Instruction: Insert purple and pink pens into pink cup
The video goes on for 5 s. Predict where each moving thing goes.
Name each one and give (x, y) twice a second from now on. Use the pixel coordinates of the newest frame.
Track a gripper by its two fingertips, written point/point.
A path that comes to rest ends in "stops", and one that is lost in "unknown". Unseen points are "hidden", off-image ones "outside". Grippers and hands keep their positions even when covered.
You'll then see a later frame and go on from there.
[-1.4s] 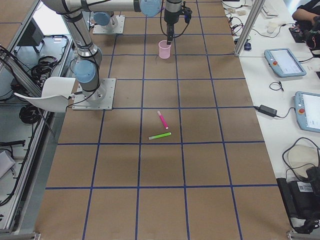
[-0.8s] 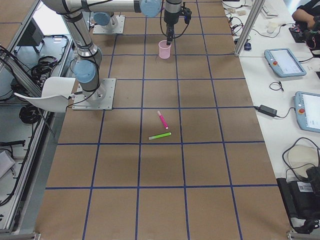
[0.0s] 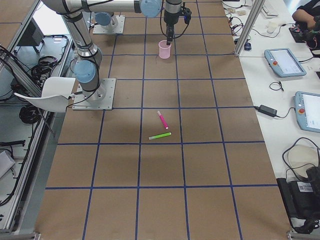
pink pen: (162, 120) (162, 120) (162, 120) (162, 120) (162, 120) (162, 120) (162, 120) (163, 120) (163, 120) (172, 113) (183, 102)
robot's left gripper: outside outside outside outside/(168, 2) (161, 3)/(167, 7) (160, 6)/(165, 10) (160, 8)/(165, 11) (163, 9)/(164, 10) stops
robot's right gripper: (168, 34)/(168, 45) (169, 36)/(170, 46) (171, 52)/(178, 63) (171, 80)/(184, 89) (167, 105)/(183, 107) (162, 119)/(177, 118) (162, 127)/(176, 125) (161, 127)/(173, 126) (163, 128)/(168, 127) (166, 129)/(169, 128) (183, 112)/(186, 111)

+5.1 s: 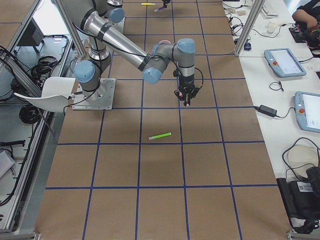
pink pen: (186, 100) (181, 76) (175, 52) (171, 41) (167, 43) (165, 45) (164, 47) (164, 48) stops
robot's left gripper: (165, 8)/(166, 8) (166, 6)/(167, 7) (166, 6)/(167, 6) (166, 6)/(167, 7) (167, 6)/(168, 7) (167, 7)/(168, 7) (168, 7)/(169, 7) (168, 6)/(169, 7) (169, 6)/(170, 7) (173, 8)/(174, 9) (176, 13)/(177, 14)
robot's right gripper: (186, 105)/(189, 104) (184, 72)/(187, 72) (175, 50)/(177, 50) (170, 44)/(172, 44) (166, 46)/(169, 45) (165, 45)/(167, 45) (164, 45)/(166, 45) (162, 43)/(169, 42) (166, 40)/(179, 40) (174, 41)/(183, 48) (175, 39)/(176, 49)

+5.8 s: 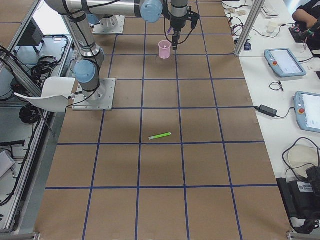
purple pen: (170, 29) (168, 36) (166, 43) (166, 44) (165, 46) (165, 48) stops
robot's left gripper: (174, 23)/(175, 23) (174, 26)/(175, 27) (172, 28)/(173, 28) (171, 30)/(172, 31) (170, 31)/(172, 32) (170, 32)/(171, 33) (167, 29)/(173, 32) (175, 20)/(181, 25) (179, 7)/(184, 14) outside/(177, 3) outside
robot's right gripper: (178, 39)/(175, 50) (178, 39)/(174, 50) (173, 38)/(169, 48) (170, 36)/(165, 46) stops

